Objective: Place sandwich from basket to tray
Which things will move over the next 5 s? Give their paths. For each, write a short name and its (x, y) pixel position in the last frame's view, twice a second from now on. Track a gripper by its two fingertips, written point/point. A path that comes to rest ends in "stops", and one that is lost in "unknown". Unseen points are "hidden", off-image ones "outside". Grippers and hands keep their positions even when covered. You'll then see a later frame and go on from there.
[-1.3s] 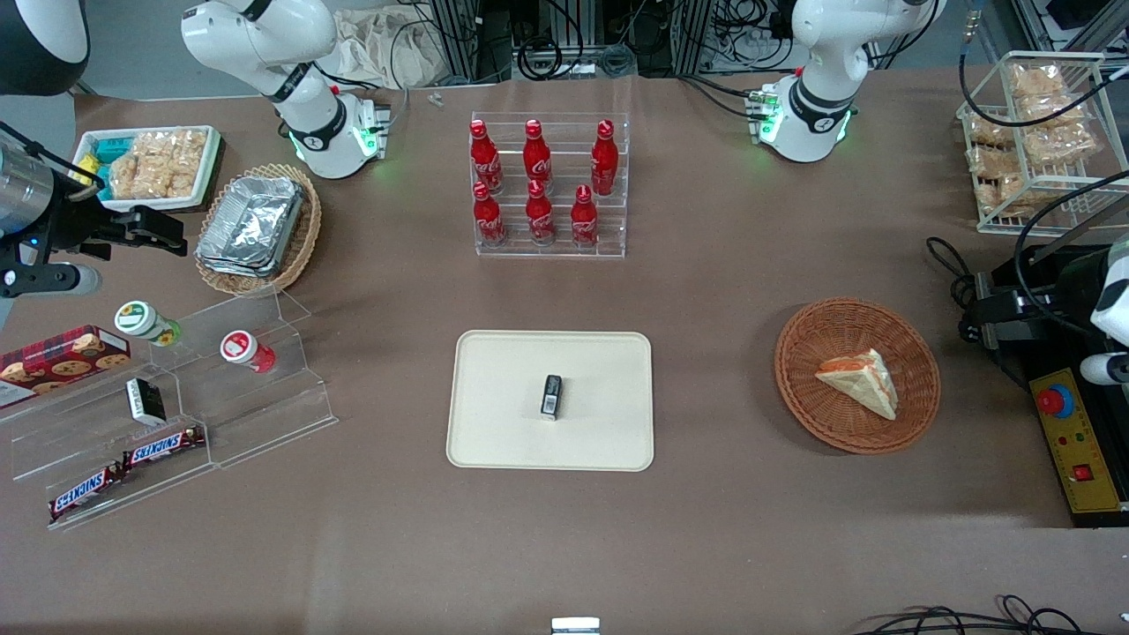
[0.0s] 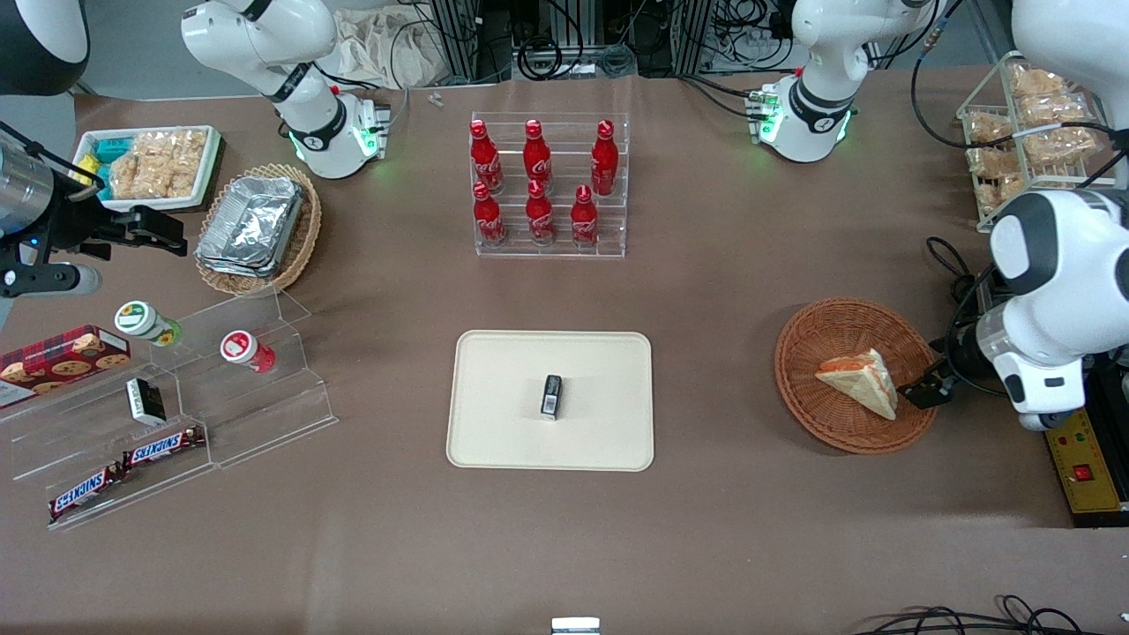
triangular sandwich: (861, 381) (861, 381) (861, 381) (868, 377) (887, 367) (890, 362) (787, 372) (684, 379) hidden hidden hidden
gripper: (914, 401)/(940, 358) (882, 398)/(903, 358) (870, 384)/(890, 346) (861, 389)/(872, 363) (874, 386)/(881, 371) (900, 369)/(907, 359) (758, 363)/(769, 358) (672, 376)/(682, 374) (642, 379)/(653, 378) (631, 388)/(641, 387) (622, 395)/(653, 393)

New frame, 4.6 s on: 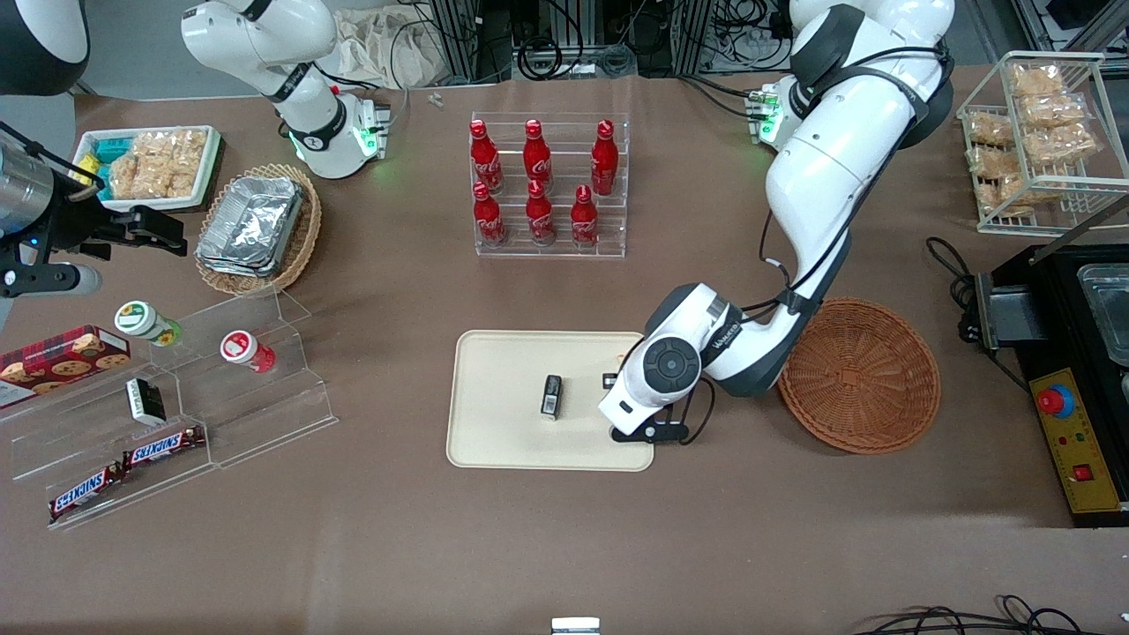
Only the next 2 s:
gripper: (630, 392)/(639, 391) (622, 393)/(661, 391) (681, 396)/(735, 385) (780, 375)/(836, 356) (884, 321)/(946, 309)

